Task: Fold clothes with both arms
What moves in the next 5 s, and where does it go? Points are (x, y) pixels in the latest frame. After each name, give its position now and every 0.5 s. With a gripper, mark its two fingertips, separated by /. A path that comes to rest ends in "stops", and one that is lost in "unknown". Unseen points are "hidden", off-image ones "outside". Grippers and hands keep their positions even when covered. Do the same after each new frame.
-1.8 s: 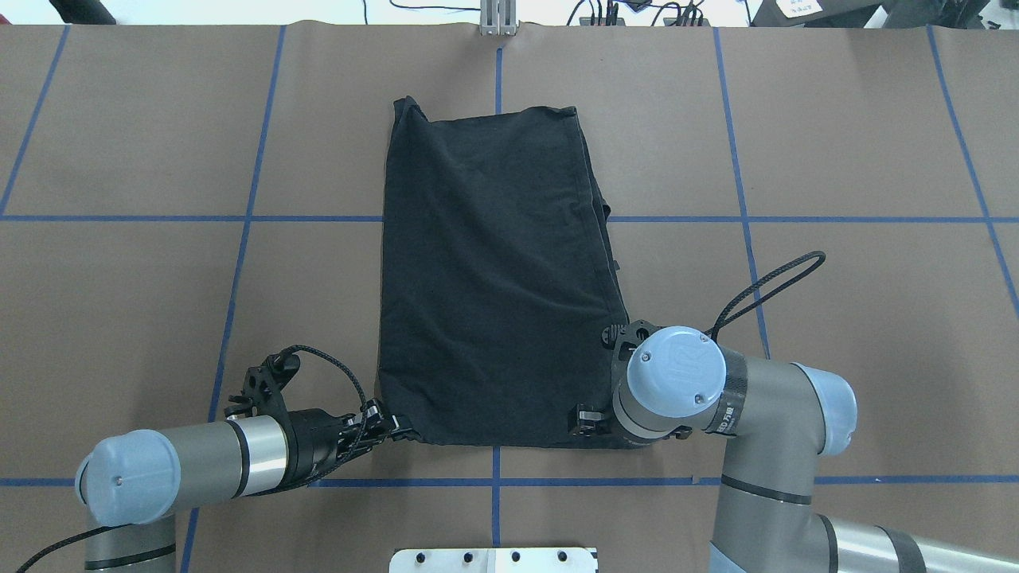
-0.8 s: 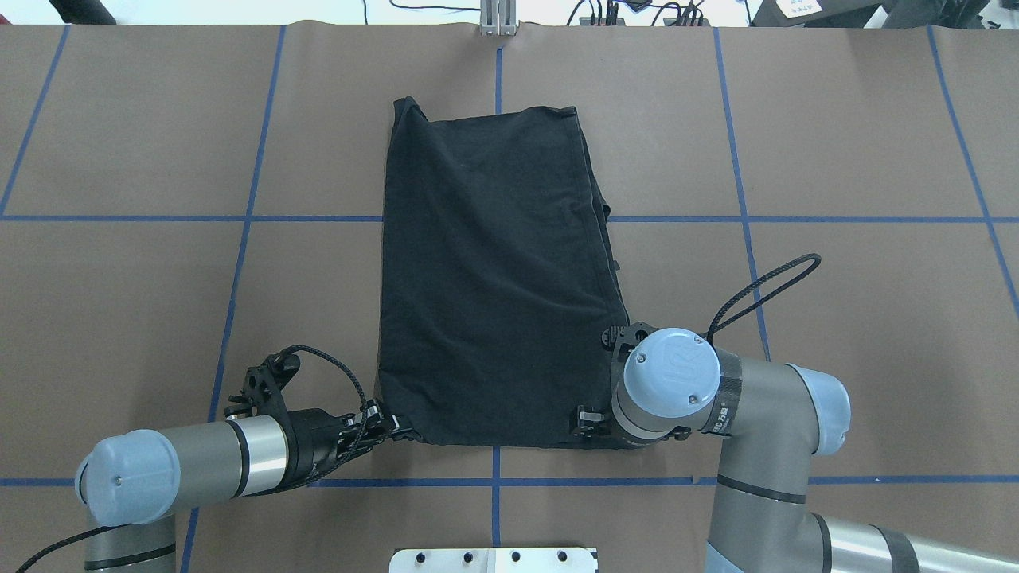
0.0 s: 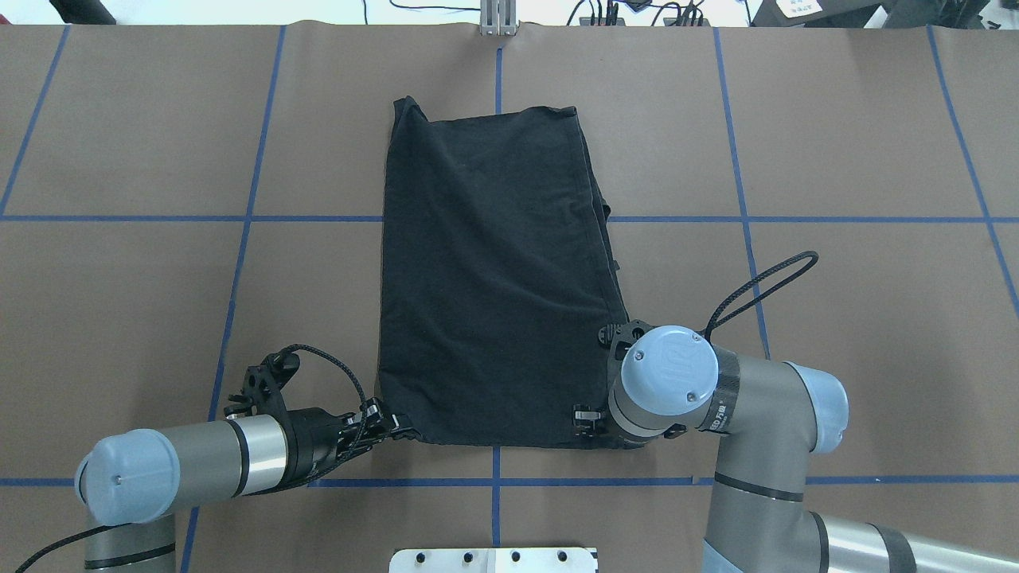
black garment: (497, 283) (498, 280) (499, 281) (502, 293) (510, 344) (514, 358) (514, 328) (515, 286) (509, 269) (510, 263) (513, 255)
robot's left gripper: (407, 422)/(407, 422) (407, 422)/(408, 422) (406, 421)/(407, 421) (408, 433)/(409, 432) (394, 502)/(395, 501) (396, 521)/(396, 521) (397, 433)/(398, 432) (419, 262)/(420, 262) (409, 194)/(409, 193) (405, 191)/(406, 190) (399, 180)/(400, 179)
robot's right gripper: (596, 429)/(628, 430) (607, 425)/(610, 425) (601, 421)/(605, 421) (626, 463)/(630, 463) (643, 521)/(647, 521) (634, 519)/(638, 520) (619, 416)/(623, 417) (595, 287)/(599, 288) (576, 207)/(579, 208) (593, 186)/(597, 187) (602, 180)/(605, 181)

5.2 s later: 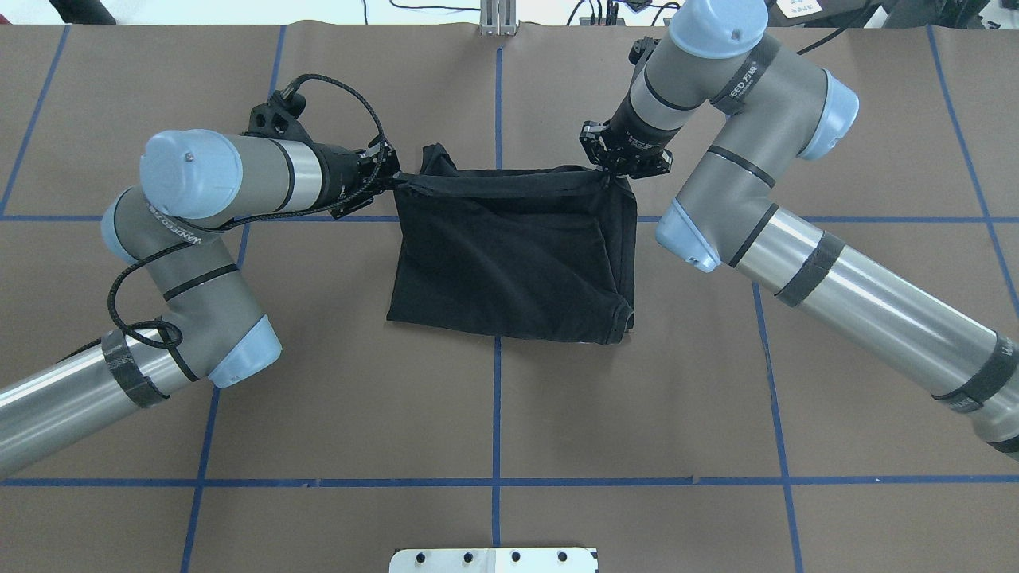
robot's left gripper: (397, 182)/(410, 169) (380, 184)/(416, 141) (338, 167)/(377, 126) (228, 146)/(280, 124) (117, 145)/(176, 134) (52, 160)/(115, 158) outside outside outside outside outside
robot's right gripper: (597, 176)/(609, 181) (579, 155)/(631, 175) (591, 127)/(648, 145) (719, 106)/(782, 109) (824, 119)/(888, 118) (882, 163)/(947, 163) (947, 180)/(1014, 182) outside outside outside outside

